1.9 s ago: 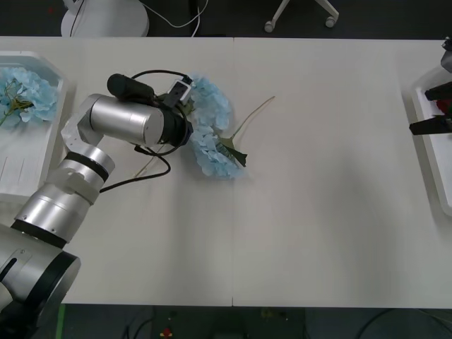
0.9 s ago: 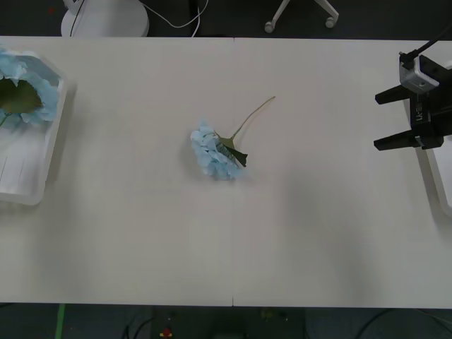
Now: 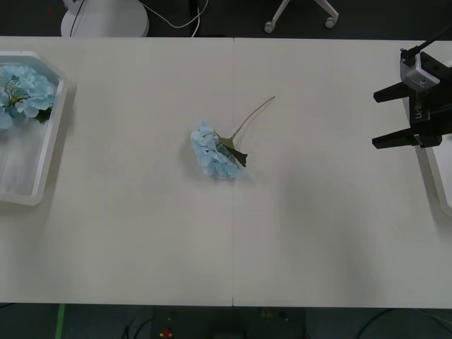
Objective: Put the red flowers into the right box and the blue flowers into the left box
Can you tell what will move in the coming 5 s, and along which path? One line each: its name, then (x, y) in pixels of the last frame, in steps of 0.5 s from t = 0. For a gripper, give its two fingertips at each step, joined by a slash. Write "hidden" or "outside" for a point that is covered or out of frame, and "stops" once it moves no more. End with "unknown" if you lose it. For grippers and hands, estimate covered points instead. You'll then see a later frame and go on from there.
blue hydrangea flower: (4, 116) (20, 129) (27, 135) stops
blue hydrangea flower: (222, 147) (222, 147) (222, 147) (222, 147) (222, 147) (222, 147) (218, 150) (211, 153) (213, 149) (215, 149) (218, 150)
robot's left gripper: outside (28, 109)/(5, 114) (85, 65)/(64, 85) (170, 66)/(153, 101) (213, 78)/(206, 118) (245, 83)/(247, 123) (232, 105)/(236, 140) (221, 128)/(215, 159) (217, 147)/(217, 147) (219, 132)/(217, 145) (235, 105)/(233, 143)

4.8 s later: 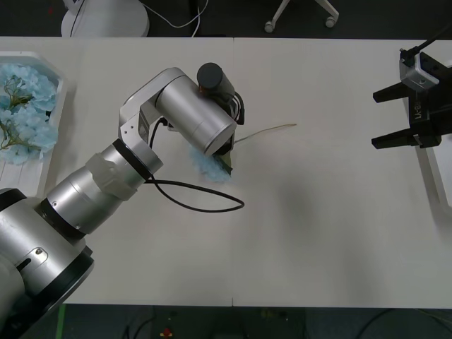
blue hydrangea flower: (27, 135) (27, 135) (27, 135) (27, 135) (27, 135) (27, 135) (27, 135) (27, 135) (25, 139) (21, 148) (20, 151)
blue hydrangea flower: (218, 150) (217, 151) (214, 151) (202, 151) (192, 130) (183, 96) (104, 46) (27, 37) hidden hidden hidden
blue hydrangea flower: (25, 92) (25, 92) (25, 92) (25, 92) (25, 92) (25, 92) (25, 92) (25, 92) (24, 95) (22, 102) (21, 104)
white plastic box: (28, 127) (28, 127) (28, 127) (28, 127) (28, 127) (28, 127) (28, 127) (28, 127) (28, 130) (26, 138) (25, 140)
robot's left gripper: (228, 111)/(225, 145) (237, 109)/(236, 146) (229, 118)/(227, 154) (212, 141)/(210, 156) (210, 145)/(210, 146) (193, 103)/(193, 104) (108, 52)/(107, 53) outside outside outside outside

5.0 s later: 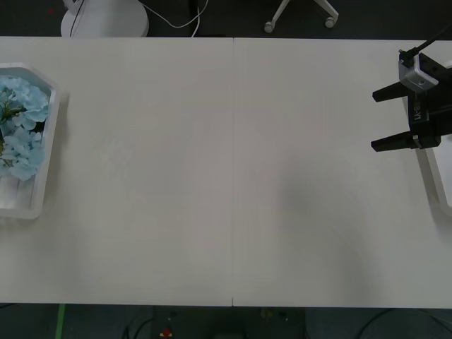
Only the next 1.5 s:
robot's left gripper: outside (67, 82)/(49, 92) (140, 109)/(130, 89) (175, 118)/(167, 84)

